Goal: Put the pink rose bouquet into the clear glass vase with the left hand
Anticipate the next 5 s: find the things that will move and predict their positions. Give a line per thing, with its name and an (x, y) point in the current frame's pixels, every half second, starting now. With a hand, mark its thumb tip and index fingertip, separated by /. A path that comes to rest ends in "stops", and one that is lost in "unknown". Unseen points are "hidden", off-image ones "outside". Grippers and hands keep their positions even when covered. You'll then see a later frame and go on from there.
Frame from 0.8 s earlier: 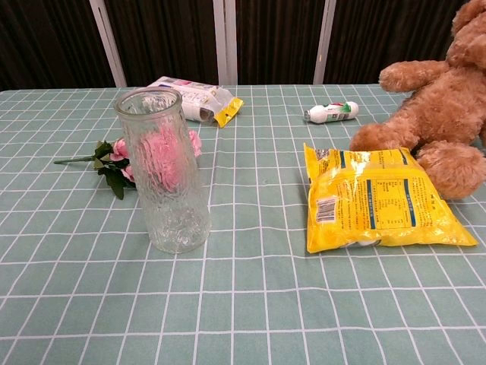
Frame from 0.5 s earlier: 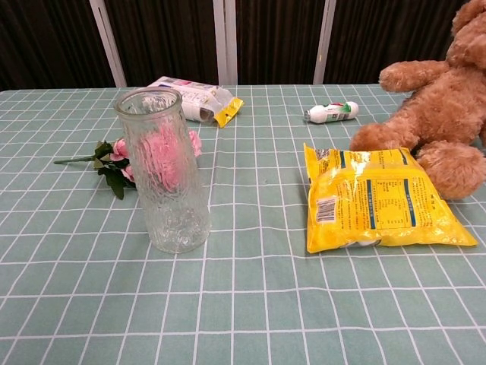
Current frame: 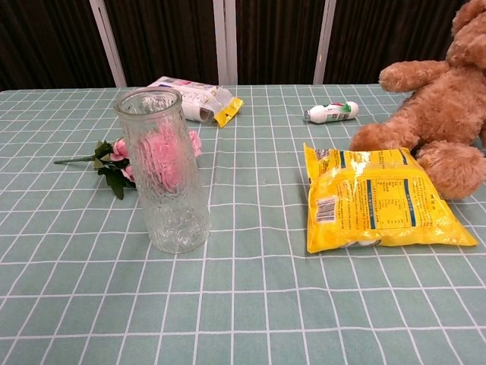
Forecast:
pink rose bouquet: (137, 158) (137, 158) (137, 158) (137, 158) (137, 159) (140, 163) (143, 162) (129, 130) (75, 42) (98, 26) (131, 24)
five-fingered robot hand: outside outside outside (82, 192)/(121, 124) (128, 189)/(163, 126) (145, 193)/(172, 145) (152, 179)/(171, 144) (134, 145)/(157, 105) outside outside outside

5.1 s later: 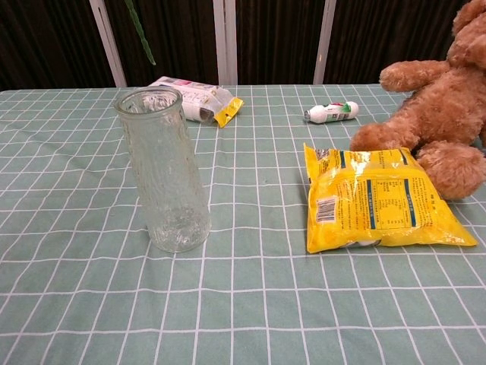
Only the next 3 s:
pink rose bouquet: (137, 23) (133, 34) (141, 34) (152, 67) (163, 65) (143, 70) (145, 72)
five-fingered robot hand: outside outside outside (141, 30)/(156, 6) (129, 32)/(162, 14) (27, 17)/(61, 35) outside

